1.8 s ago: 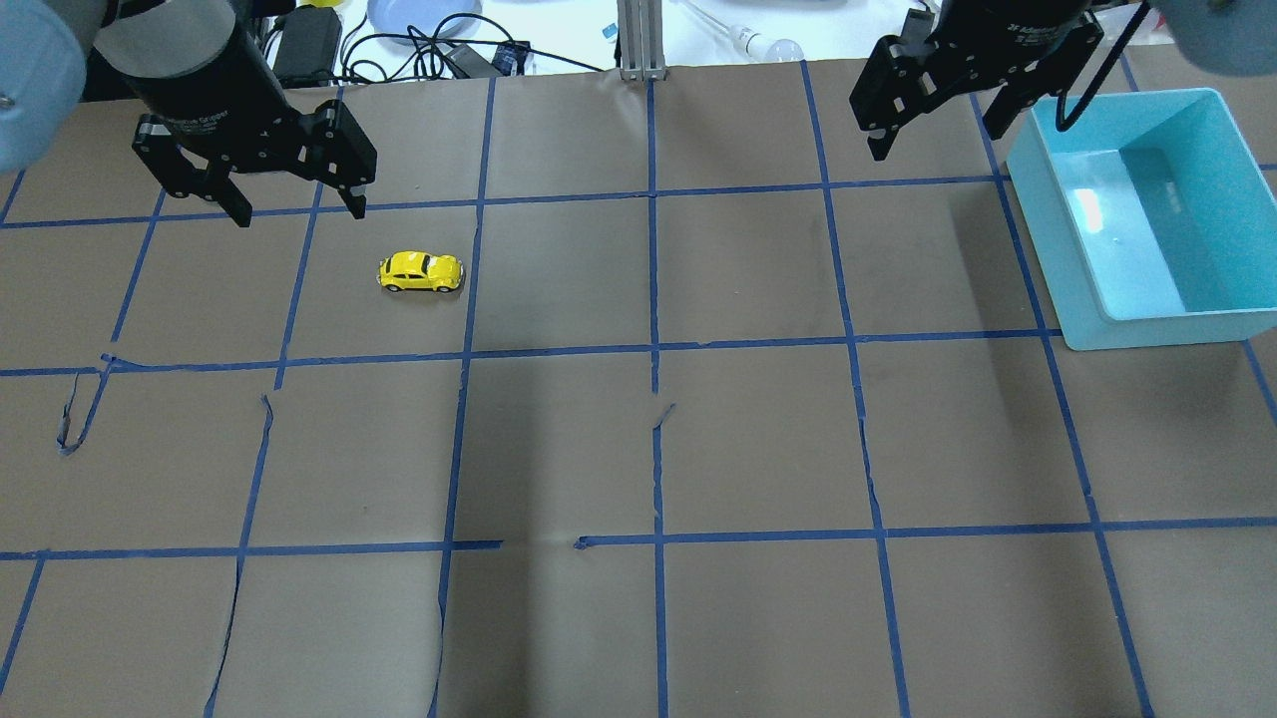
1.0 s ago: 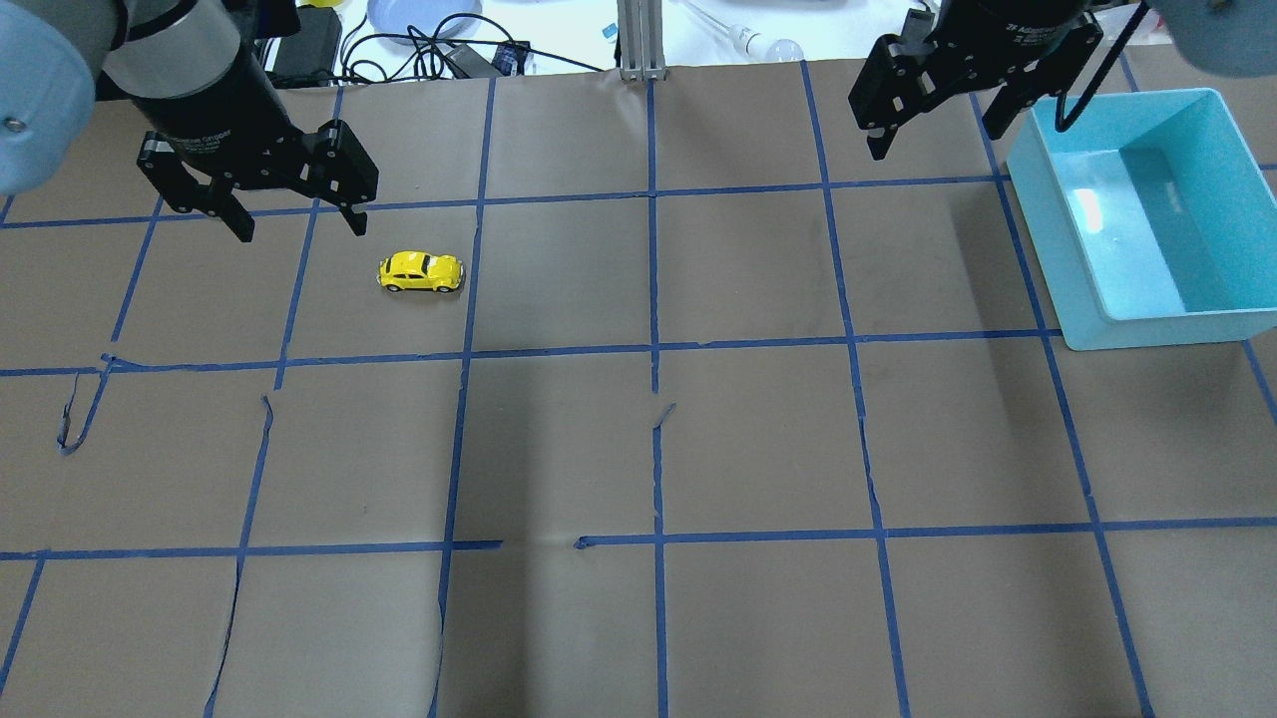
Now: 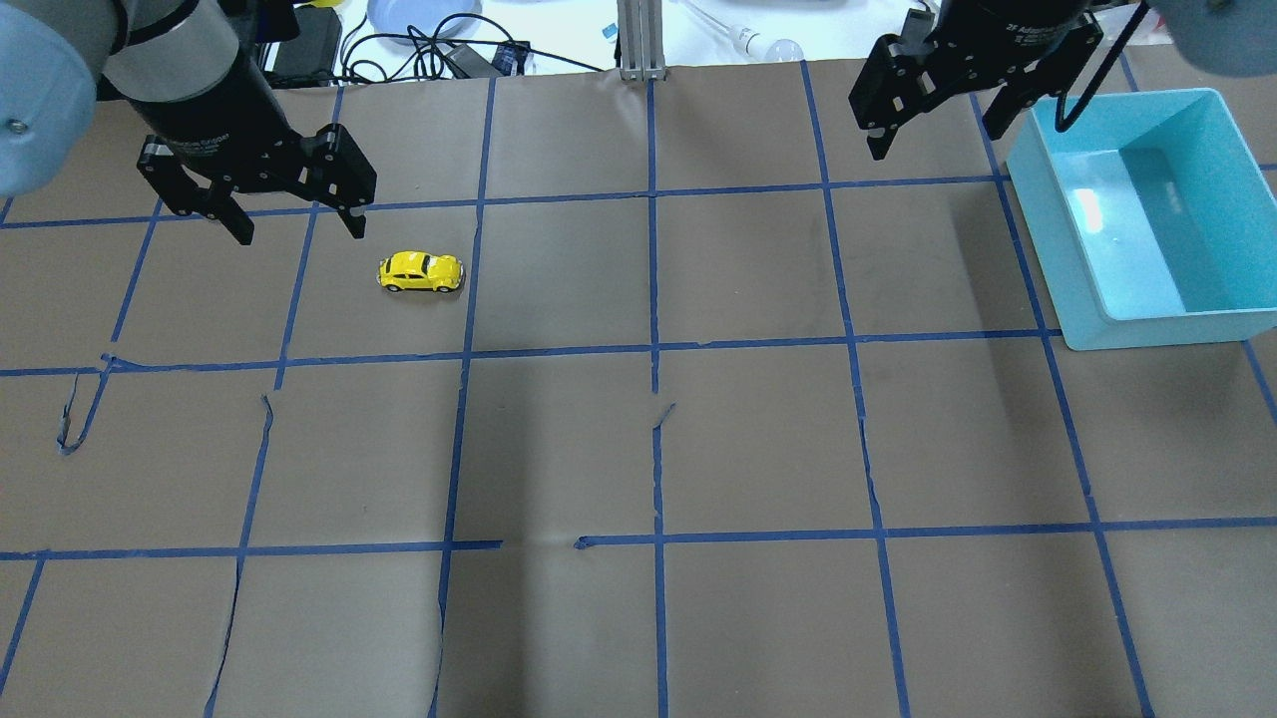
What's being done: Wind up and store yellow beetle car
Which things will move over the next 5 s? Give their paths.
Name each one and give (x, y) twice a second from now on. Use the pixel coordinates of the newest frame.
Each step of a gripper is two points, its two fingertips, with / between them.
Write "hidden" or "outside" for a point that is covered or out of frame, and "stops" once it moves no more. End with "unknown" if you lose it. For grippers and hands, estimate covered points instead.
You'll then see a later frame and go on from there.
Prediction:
robot's left gripper: (255, 238)/(357, 229) (267, 240)/(367, 229) (270, 240)/(369, 228) (271, 240)/(370, 228) (258, 229)/(354, 212) (275, 243)/(354, 202) (333, 273)/(374, 212) (367, 275)/(393, 215) (392, 291)/(412, 233) (400, 299)/(417, 243) (410, 276)/(418, 250)

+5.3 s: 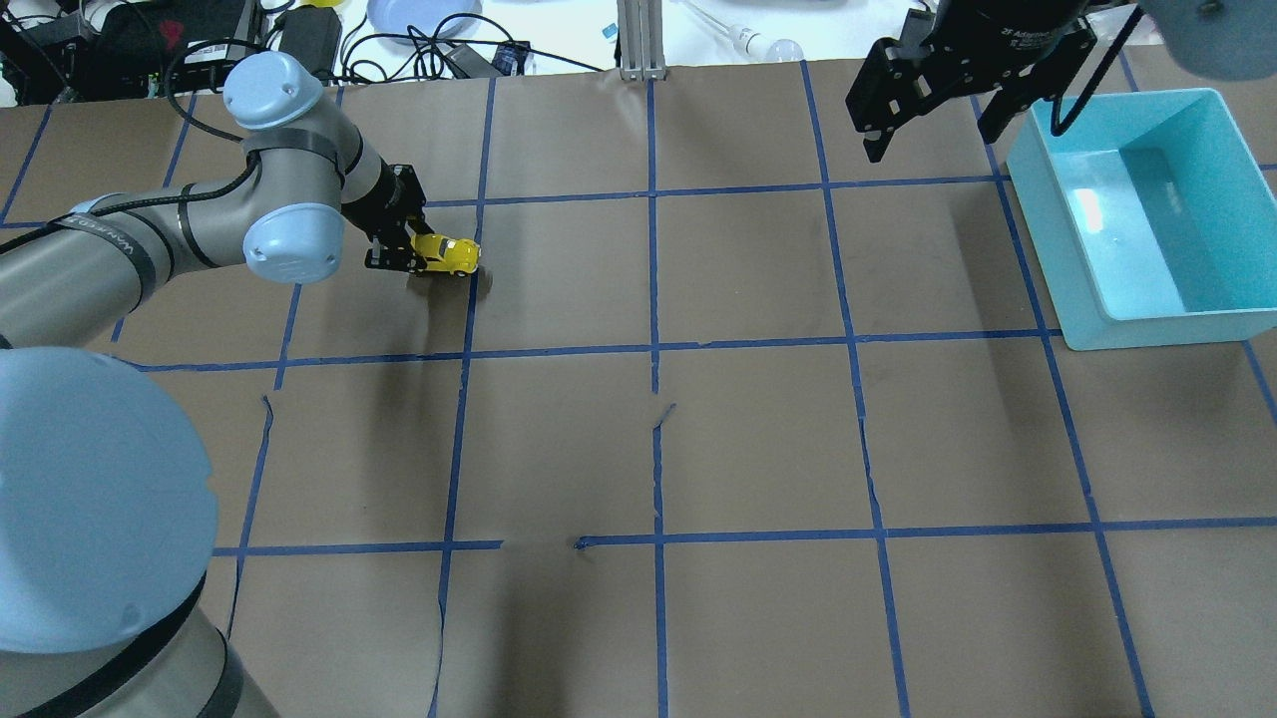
yellow beetle toy car: (441, 253) (508, 251) (522, 260) (504, 261) (472, 258) (436, 258) (399, 259) (336, 265) (315, 269) (308, 272) (493, 288)
robot's left gripper: (423, 266)/(429, 240) (501, 262)/(503, 235) (509, 273)/(512, 246) (489, 273)/(492, 246) (460, 269)/(462, 243) (405, 269)/(407, 243) (366, 273)/(369, 247) (320, 279)/(325, 253) (287, 285)/(294, 259) (268, 286)/(282, 232) (257, 254)/(284, 193)

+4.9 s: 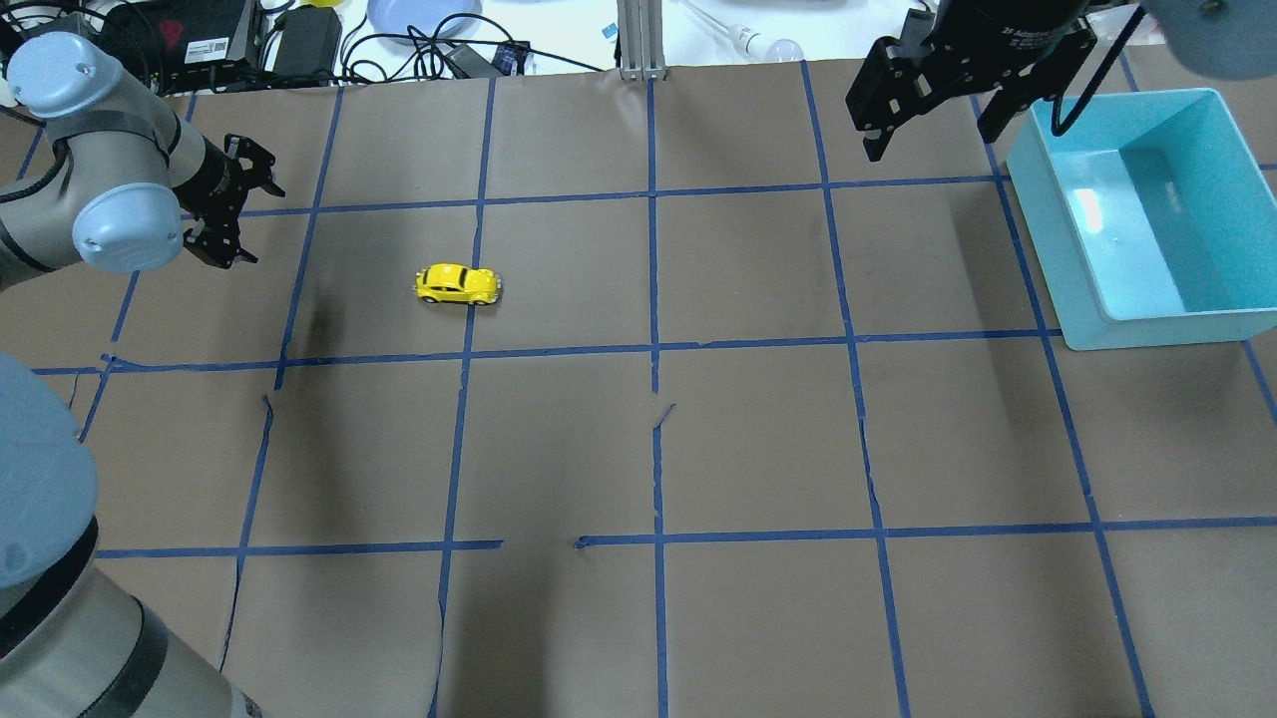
yellow beetle toy car: (457, 285) (654, 299) (835, 312) (929, 317) (996, 320) (1010, 321) stops
robot's left gripper: (258, 262)/(281, 202) (263, 216)/(310, 159) (223, 202)/(296, 154) (220, 198)/(308, 154) (227, 220)/(326, 192) (227, 224)/(330, 214) (238, 247)/(339, 240) stops
robot's right gripper: (874, 150)/(979, 135) (874, 150)/(979, 135) (874, 150)/(979, 136) (874, 150)/(979, 135) (875, 150)/(979, 135) (877, 149)/(982, 135) (891, 146)/(996, 132) (907, 175)/(995, 148) (968, 182)/(1022, 137) (981, 206)/(998, 149) (995, 272)/(990, 213)

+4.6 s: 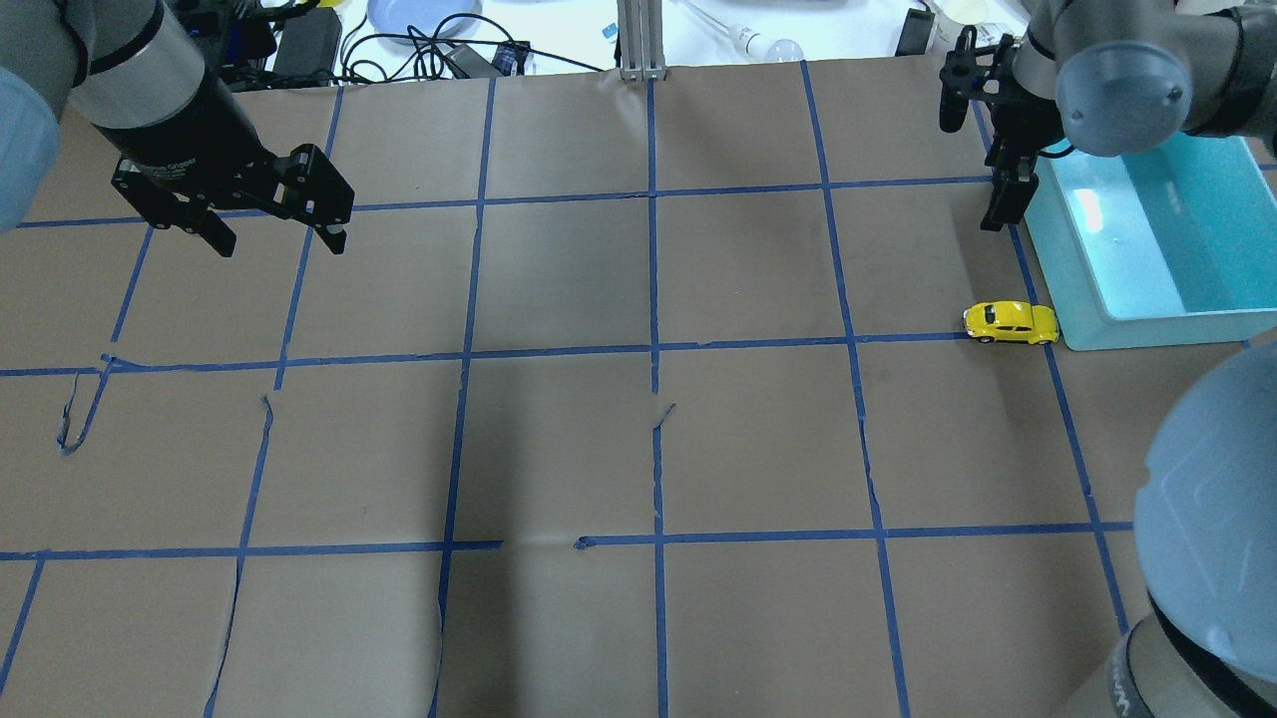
yellow beetle toy car: (1010, 321) (1010, 321) (1010, 321) (1010, 321) (1011, 318) (1002, 295) (1044, 238) (1113, 168) (1155, 182) (1139, 204) (1115, 226)
robot's right gripper: (988, 220)/(996, 162) (1001, 282)/(992, 223) (1017, 326)/(1006, 266) (1013, 334)/(1003, 274) (1004, 330)/(997, 289) (997, 311)/(993, 284) (998, 228)/(993, 199) (1099, 172)/(1092, 144) (1156, 193)/(1149, 166) (1125, 216)/(1116, 190) (1108, 238)/(1099, 211)

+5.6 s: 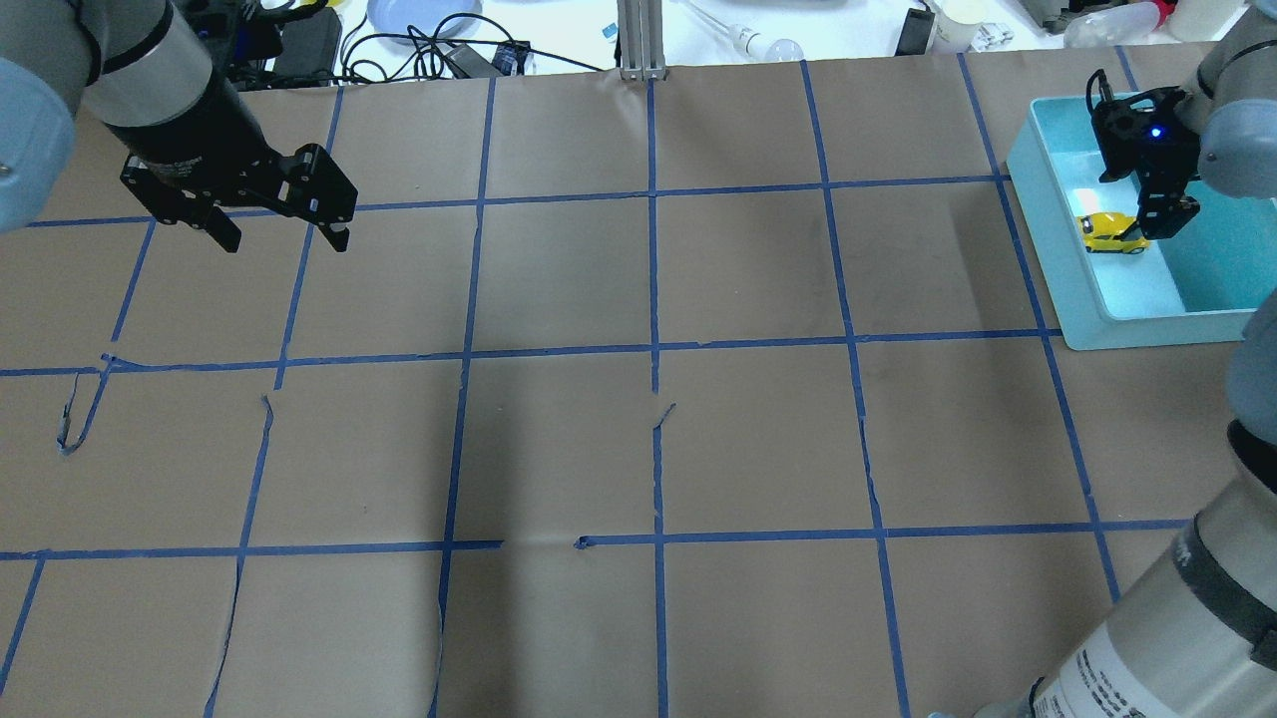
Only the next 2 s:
robot's left gripper: (243, 244)/(342, 241) (258, 242)/(356, 238) (265, 244)/(362, 241) stops
robot's right gripper: (1128, 228)/(1117, 168) (1026, 185)/(1053, 123) (898, 161)/(970, 118) (893, 159)/(998, 153) (890, 173)/(1000, 169)

